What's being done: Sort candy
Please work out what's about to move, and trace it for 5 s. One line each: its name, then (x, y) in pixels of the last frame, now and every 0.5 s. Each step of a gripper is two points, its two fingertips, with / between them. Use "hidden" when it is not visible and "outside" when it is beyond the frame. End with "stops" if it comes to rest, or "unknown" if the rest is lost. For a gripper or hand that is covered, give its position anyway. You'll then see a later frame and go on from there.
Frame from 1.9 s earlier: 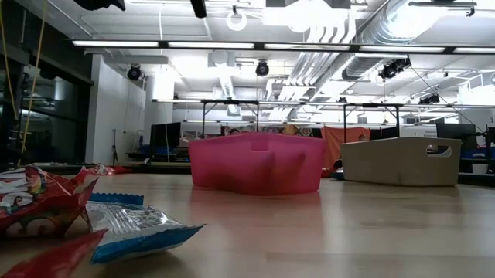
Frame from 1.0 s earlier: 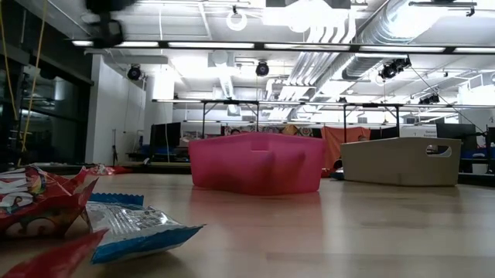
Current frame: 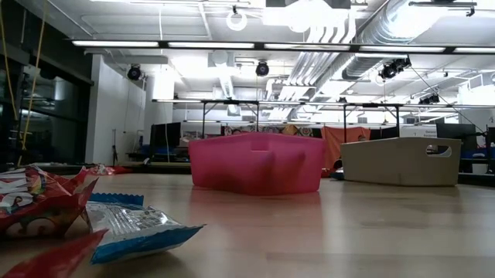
blue-edged snack packet: hidden hidden hidden hidden hidden hidden hidden hidden (6, 175) (60, 117) hidden
robot's left gripper: outside outside (138, 41)/(130, 8) (117, 77)/(83, 55) (73, 150)/(26, 132) (47, 185)/(1, 171) (40, 195)/outside (22, 196)/outside outside (61, 144)/(61, 144) outside

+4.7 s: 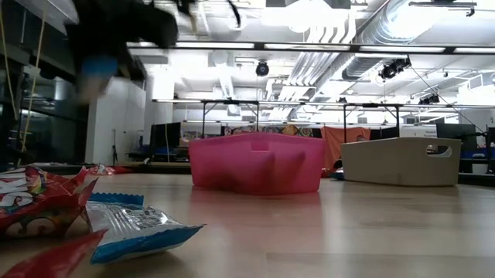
blue-edged snack packet: (96, 79) hidden hidden hidden hidden hidden hidden hidden hidden (203, 15) (161, 15)
robot's left gripper: (84, 94)/(84, 94) outside outside (79, 12)/outside (208, 17)/outside (191, 23)/outside (193, 25)/(193, 3) (194, 27)/(194, 5) outside outside outside
robot's right gripper: outside outside outside outside outside outside outside outside outside (296, 1)/(296, 1) outside

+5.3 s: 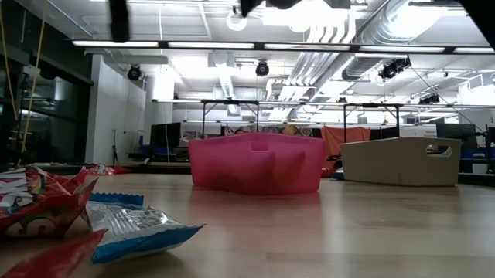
blue-edged snack packet: (118, 15) (73, 37) hidden hidden hidden hidden hidden hidden hidden hidden hidden
blue-edged snack packet: (337, 175) (337, 175) (337, 175) (337, 175) (337, 175) (337, 175) (337, 175) (337, 175) (337, 175) (326, 163) (290, 126)
robot's left gripper: outside outside outside outside outside (197, 24)/(196, 7) (187, 66)/(187, 47) (187, 69)/(191, 51) (187, 70)/(190, 52) (183, 56)/(184, 36) (162, 15)/outside
robot's right gripper: outside outside outside (268, 17)/(256, 42) (379, 52)/(378, 79) (305, 44)/(315, 61) (305, 106)/(317, 108) (324, 156)/(331, 154) (337, 175)/(342, 171) (338, 174)/(338, 173) (286, 124)/(286, 124)

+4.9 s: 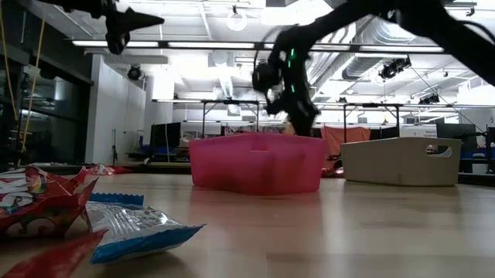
blue-edged snack packet: (305, 139) (230, 76) (194, 26) (135, 8) hidden hidden hidden (53, 46) hidden hidden hidden
robot's left gripper: (164, 21)/outside (161, 13)/outside (161, 3)/outside (163, 10)/outside (163, 10)/outside (163, 10)/outside (163, 10)/outside (163, 10)/outside (164, 10)/outside (164, 10)/outside (172, 18)/outside
robot's right gripper: (304, 143)/(304, 143) (228, 63)/(228, 63) (201, 5)/(201, 5) outside outside outside outside outside outside outside/(233, 23) outside/(307, 13)

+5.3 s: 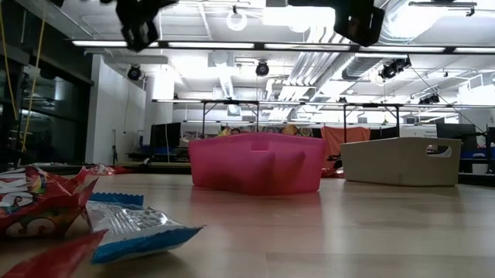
red Skittles packet: (37, 202) (37, 202) (37, 202) (37, 205) (101, 153) hidden hidden hidden hidden hidden hidden
blue and silver snack packet: (135, 228) (135, 228) (135, 228) (150, 218) (223, 94) hidden hidden hidden hidden hidden hidden
robot's left gripper: (173, 2)/outside (197, 42)/(163, 24) (186, 133)/(132, 129) (146, 248)/(59, 274) (192, 138)/(188, 138) outside outside outside outside outside outside
robot's right gripper: outside/(294, 5) outside/(315, 8) outside/(338, 11) outside/(342, 19) outside/(342, 22) outside/(342, 23) (333, 3)/(339, 29) (327, 10)/(334, 35) (328, 5)/(335, 32) outside/(334, 28) outside/(334, 27)

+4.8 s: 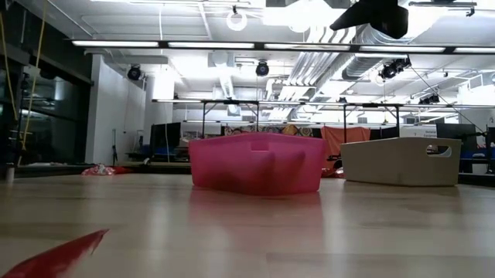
red Skittles packet: hidden hidden hidden hidden hidden hidden (290, 45) (319, 64) (366, 96) hidden hidden
robot's left gripper: outside outside outside outside outside outside (255, 1)/(255, 1) (325, 87)/(325, 87) (375, 90)/(376, 89) (361, 101)/(372, 92) (318, 5)/outside
robot's right gripper: outside/(334, 27) (328, 4)/(333, 31) (327, 10)/(332, 36) (327, 11)/(332, 36) (327, 12)/(332, 37) (326, 4)/(331, 31) outside outside outside outside outside

